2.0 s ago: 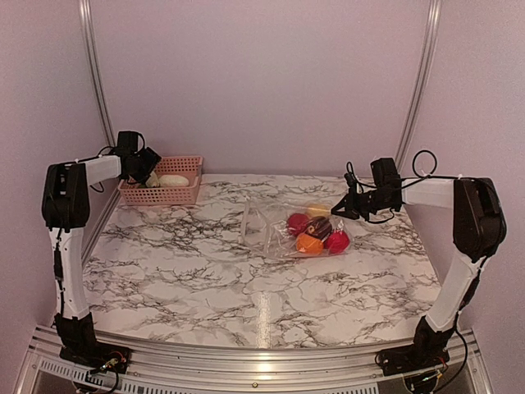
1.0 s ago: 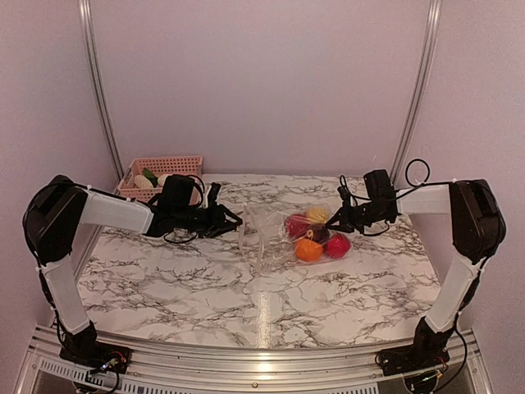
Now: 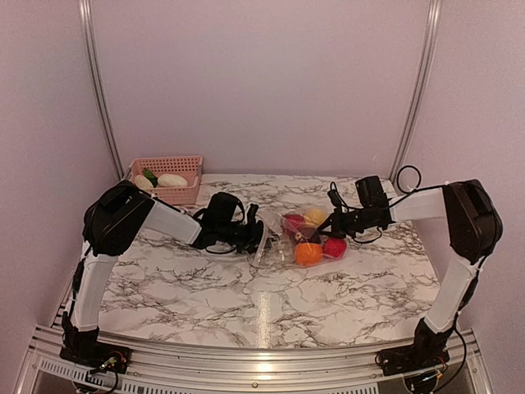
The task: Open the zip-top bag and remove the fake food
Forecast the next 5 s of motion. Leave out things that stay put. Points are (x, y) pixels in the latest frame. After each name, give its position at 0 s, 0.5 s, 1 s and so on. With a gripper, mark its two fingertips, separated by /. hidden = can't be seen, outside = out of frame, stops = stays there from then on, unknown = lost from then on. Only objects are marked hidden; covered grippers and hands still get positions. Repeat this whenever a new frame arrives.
clear zip-top bag: (296, 237) (299, 237) (299, 239) (297, 244) (297, 244) (298, 244) (296, 247) (291, 251) (286, 251) (284, 249) (267, 250)
dark purple toy fruit: (308, 238) (302, 238) (292, 243) (291, 248) (286, 249) (288, 250) (286, 258) (276, 262) (238, 237) (189, 168) (160, 167)
toy orange: (308, 254) (309, 256) (303, 256) (306, 258) (304, 258) (304, 259) (304, 260) (305, 260) (308, 259) (308, 259) (285, 260)
dark red toy fruit: (294, 225) (295, 226) (289, 227) (286, 229) (285, 230) (287, 231) (287, 234) (285, 236) (284, 236) (283, 236) (268, 238)
bright red toy apple: (334, 247) (333, 247) (326, 247) (327, 249) (324, 247) (323, 248) (325, 248) (326, 249) (330, 248) (328, 247) (307, 248)
yellow toy fruit: (315, 219) (313, 220) (306, 219) (305, 222) (304, 222) (304, 222) (305, 222) (306, 222) (307, 222) (306, 222) (290, 224)
robot's left gripper: (271, 245)/(278, 239) (281, 239)/(290, 231) (278, 242)/(289, 235) (265, 251)/(278, 247) (276, 243)/(288, 242) (281, 242)/(292, 243) (275, 257)/(290, 262) (267, 261)/(281, 266) (228, 239)/(242, 240) (177, 168)/(192, 161) (148, 167)/(166, 159)
robot's right gripper: (317, 232)/(317, 232) (315, 236)/(315, 236) (300, 236)/(300, 237) (304, 243)/(304, 243) (295, 242)/(295, 242) (294, 241)/(294, 241) (300, 240)/(300, 240) (301, 241)/(301, 241) (308, 238)/(308, 238) (311, 234)/(311, 234) (292, 230)/(292, 230)

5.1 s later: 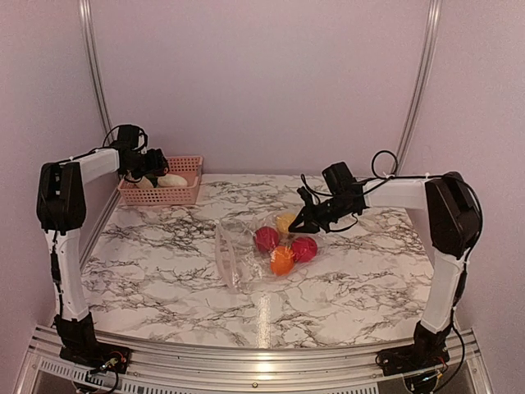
clear zip-top bag: (265, 250) (263, 249) (265, 250) (268, 251) (272, 251) (274, 252) (282, 255) (281, 257) (277, 261) (272, 262) (271, 262)
dark purple toy fruit: (156, 167) (151, 178) hidden hidden (152, 183) stops
toy orange: (281, 260) (267, 261) (264, 263) (264, 263) (265, 263) (266, 264) (271, 271) (268, 274) (260, 273) (237, 269) (205, 220)
dark red toy fruit: (266, 239) (265, 239) (265, 239) (265, 239) (267, 239) (266, 239) (265, 246) (266, 248) stops
bright red toy apple: (304, 249) (294, 248) (294, 249) (294, 250) (294, 252) (293, 253) (295, 256) stops
yellow toy fruit: (287, 224) (287, 223) (288, 224) (290, 225) (296, 227) (299, 228) stops
robot's left gripper: (148, 170)/(166, 163) (141, 176)/(164, 170) (138, 153)/(160, 141) (168, 200)/(190, 194) (207, 250)/(217, 246) (240, 252)/(249, 249) (259, 259)/(276, 258) (253, 264)/(272, 271) (261, 269)/(279, 283) (235, 263)/(252, 272) (194, 217)/(210, 216)
robot's right gripper: (290, 229)/(290, 229) (298, 217)/(307, 223) (306, 219)/(317, 225) (311, 238)/(324, 242) (313, 251)/(319, 254) (313, 255)/(318, 257) (312, 259)/(312, 259) (311, 260)/(311, 260) (311, 260)/(311, 260) (313, 258)/(313, 258) (316, 259)/(316, 259)

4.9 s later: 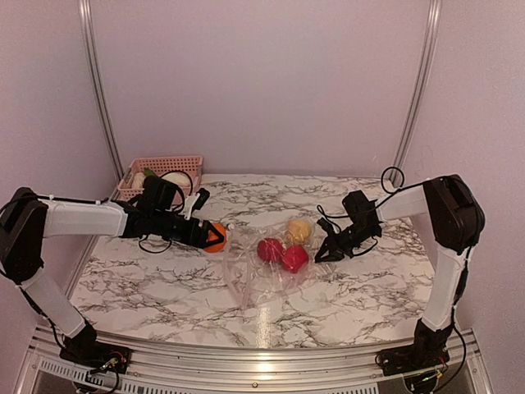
clear zip-top bag: (271, 262) (271, 260) (271, 260) (268, 258) (265, 258) (264, 260) (263, 261) (265, 258) (271, 252) (264, 257) (258, 259)
toy orange: (213, 237) (182, 168) (179, 164) (185, 177) stops
dark red toy fruit: (270, 250) (269, 250) (269, 250) (267, 250) (265, 250) (264, 251) (263, 251) (265, 250) (267, 250) (250, 250) (229, 250)
bright red toy apple: (294, 259) (294, 259) (294, 259) (291, 259) (289, 262) (287, 265) (285, 266) (283, 266) (281, 263) (278, 264) (274, 266)
yellow toy fruit: (299, 231) (297, 230) (296, 230) (294, 231) (295, 234) (297, 237) (297, 239) (300, 241) (296, 240) (293, 240) (289, 240)
robot's left gripper: (206, 235)/(222, 239) (172, 160)/(189, 152) (169, 166)/(186, 158) (171, 172)/(191, 161) (165, 179)/(185, 171) (193, 256)/(202, 253) (219, 261)/(225, 258) (249, 249)/(258, 243) (257, 243)/(275, 239) (244, 249)/(260, 248) (222, 249)/(238, 247)
robot's right gripper: (316, 260)/(316, 260) (316, 256)/(316, 256) (317, 254)/(317, 254) (315, 252)/(315, 252) (311, 250)/(311, 250) (311, 263)/(311, 263) (308, 267)/(308, 267) (303, 270)/(303, 270) stops

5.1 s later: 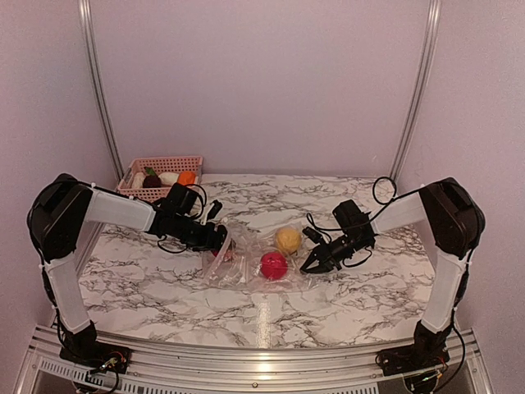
dark red toy fruit: (222, 250) (209, 238) (175, 180) (164, 166) (166, 188) stops
yellow toy fruit: (288, 240) (287, 240) (282, 240) (281, 238) (281, 238) (281, 238) (281, 238) (280, 240) (279, 241) (276, 241) (274, 242)
robot's left gripper: (218, 247)/(235, 246) (206, 237)/(220, 236) (169, 184)/(184, 178) (157, 167)/(172, 158) (152, 175)/(173, 166) (154, 190)/(167, 183) (194, 250)/(201, 247) (224, 261)/(230, 260) (242, 269)/(250, 267) (236, 269)/(244, 269) (243, 273)/(251, 279)
robot's right gripper: (301, 271)/(301, 271) (300, 270)/(301, 270) (300, 264)/(300, 264) (300, 260)/(300, 260) (301, 259)/(301, 259) (301, 259)/(301, 259) (302, 269)/(302, 269) (301, 271)/(301, 271) (293, 272)/(293, 272) stops

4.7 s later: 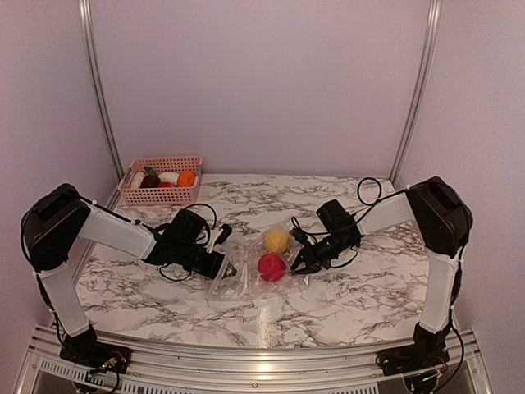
bright red toy apple: (272, 268) (274, 269) (272, 272) (265, 275) (241, 275) (223, 268) (208, 260) (190, 226) (173, 177) (164, 162) (161, 167)
robot's left gripper: (227, 271)/(236, 273) (248, 272)/(258, 279) (258, 264)/(273, 272) (260, 266)/(276, 278) (235, 271)/(250, 282) (218, 265)/(233, 276) (205, 256)/(220, 265) (182, 220)/(197, 221) (164, 166)/(181, 159) (155, 165)/(172, 157) (141, 163)/(162, 152)
robot's right gripper: (290, 273)/(290, 273) (289, 274)/(289, 274) (288, 275)/(288, 275) (282, 277)/(282, 277) (292, 275)/(293, 275) (296, 273)/(296, 273) (296, 273)/(296, 273) (296, 273)/(296, 273) (297, 269)/(297, 269) (295, 262)/(295, 262) (294, 261)/(294, 261)

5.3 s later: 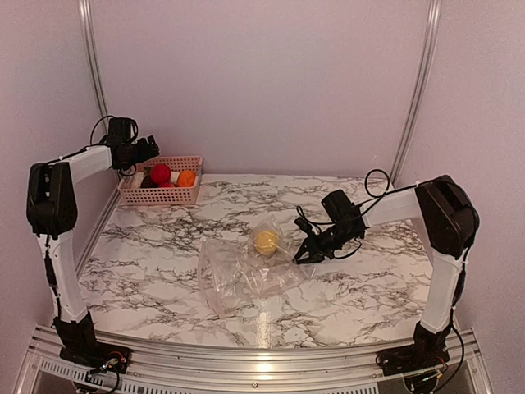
clear zip-top bag: (249, 268) (249, 270) (246, 275) (244, 276) (245, 276) (247, 277) (253, 277) (255, 278) (258, 276) (257, 275) (253, 278)
yellow toy fruit: (266, 242) (266, 245) (269, 252) (269, 254) (268, 254) (264, 256) (263, 259) (264, 262) (263, 266) (250, 276) (235, 283)
robot's left gripper: (134, 159)/(157, 148) (126, 156)/(149, 143) (167, 232)/(188, 221) (182, 253)/(195, 245) (200, 268)/(206, 265) (220, 271)/(227, 267) (240, 268)/(249, 262) (250, 272)/(257, 269) (254, 269)/(266, 262) (255, 270)/(266, 267) (239, 272)/(248, 273)
robot's right gripper: (294, 262)/(294, 262) (293, 266)/(293, 266) (290, 277)/(296, 278) (298, 247)/(308, 251) (275, 233)/(288, 239) (279, 251)/(284, 253) (272, 262)/(272, 262) (272, 263)/(272, 263) (270, 269)/(270, 269) (265, 268)/(265, 268) (282, 258)/(282, 258)

